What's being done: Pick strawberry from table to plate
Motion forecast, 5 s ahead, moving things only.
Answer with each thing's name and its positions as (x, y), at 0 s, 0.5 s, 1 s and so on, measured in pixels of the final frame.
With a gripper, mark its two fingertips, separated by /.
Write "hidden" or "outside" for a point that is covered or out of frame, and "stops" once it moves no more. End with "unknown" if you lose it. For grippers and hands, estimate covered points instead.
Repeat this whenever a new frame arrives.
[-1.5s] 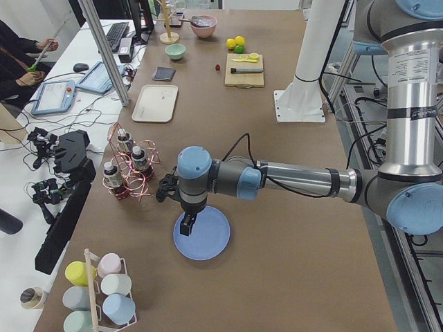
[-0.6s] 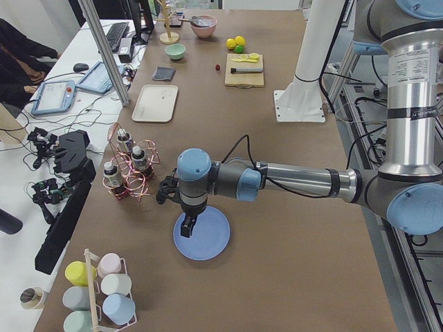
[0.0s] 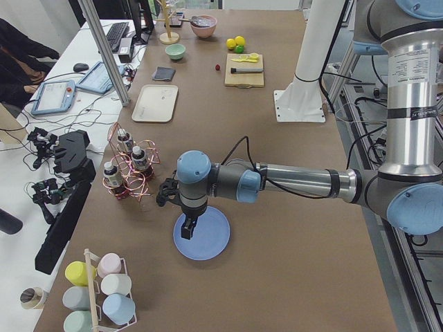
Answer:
robot's left gripper: (189, 235)/(199, 212) (189, 236)/(199, 213) (189, 236)/(199, 213) (190, 237)/(199, 214) (188, 236)/(198, 213) (185, 233)/(195, 210) (184, 249)/(195, 226) (187, 270)/(198, 246) (192, 275)/(200, 250) (193, 274)/(200, 249) (193, 270)/(198, 246)
robot's right gripper: (212, 5)/outside (212, 5)/outside (212, 5)/outside (212, 5)/outside (211, 4)/outside (208, 3)/outside (205, 4)/outside (199, 14)/(200, 9) (196, 24)/(198, 18) (195, 29)/(196, 23) (195, 35)/(197, 29)

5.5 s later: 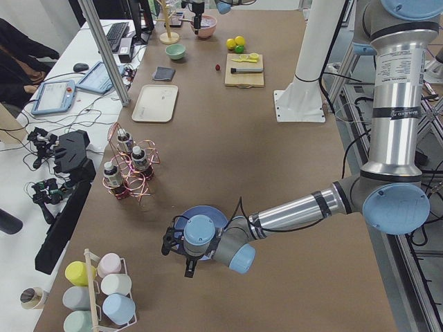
blue plate: (201, 232) (201, 232) (201, 232) (201, 232) (204, 229) (208, 224) (197, 188) (191, 154) (197, 127) (208, 104) (210, 101)
robot's left gripper: (189, 270)/(194, 246) (190, 271)/(195, 247) (195, 271)/(200, 248) (198, 270)/(203, 250) (202, 267)/(205, 253) (203, 252)/(203, 250) (193, 219)/(193, 218) (186, 179)/(186, 178) (197, 143)/(197, 142) (208, 121)/(208, 120) (213, 113)/(213, 113)
robot's right gripper: (196, 36)/(198, 31) (197, 38)/(199, 33) (197, 39)/(200, 34) (197, 39)/(200, 34) (198, 40)/(200, 35) (198, 41)/(200, 36) (197, 42)/(200, 37) (199, 46)/(200, 41) (201, 52)/(202, 47) (206, 60)/(206, 53) (211, 69)/(211, 62)

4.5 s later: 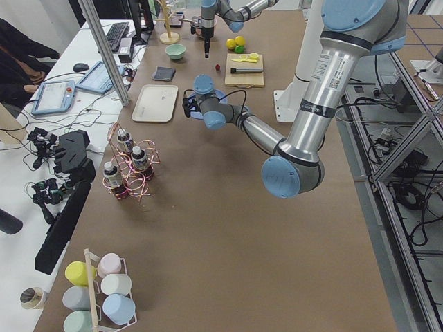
blue plate: (208, 104) (210, 102) (212, 99) (216, 100) (223, 104) stops
robot's left gripper: (208, 121)/(208, 121) (213, 114)/(213, 113) (217, 113)/(217, 112) (219, 114)/(219, 113) (226, 118)/(226, 117) (228, 121)/(227, 114) (225, 120)/(223, 105) (211, 128)/(211, 113) (184, 147)/(190, 132) (170, 168)/(178, 152) (166, 189)/(175, 172)
robot's right gripper: (205, 59)/(206, 53) (211, 69)/(211, 61) (214, 72)/(214, 64) (216, 73)/(216, 65) (216, 73)/(216, 65) (216, 73)/(216, 67) (214, 71)/(214, 68) (208, 67)/(208, 64) (206, 72)/(206, 70) (214, 85)/(214, 82) (222, 97)/(222, 94)

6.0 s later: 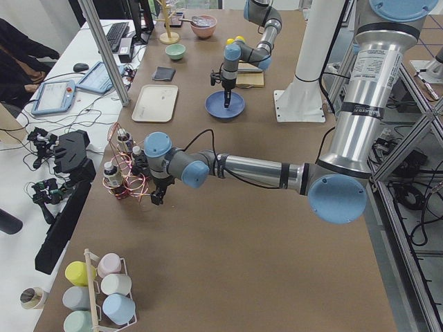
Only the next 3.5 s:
robot's left gripper: (161, 203)/(172, 185) (161, 203)/(172, 185) (158, 206)/(169, 187) (144, 229)/(158, 208) (152, 248)/(166, 225) (159, 252)/(173, 229) (163, 253)/(177, 230) (165, 251)/(178, 228)
robot's right gripper: (224, 109)/(224, 106) (223, 106)/(223, 98) (213, 76)/(215, 67) (204, 38)/(204, 29) (209, 13)/(209, 5) (211, 4)/outside stops

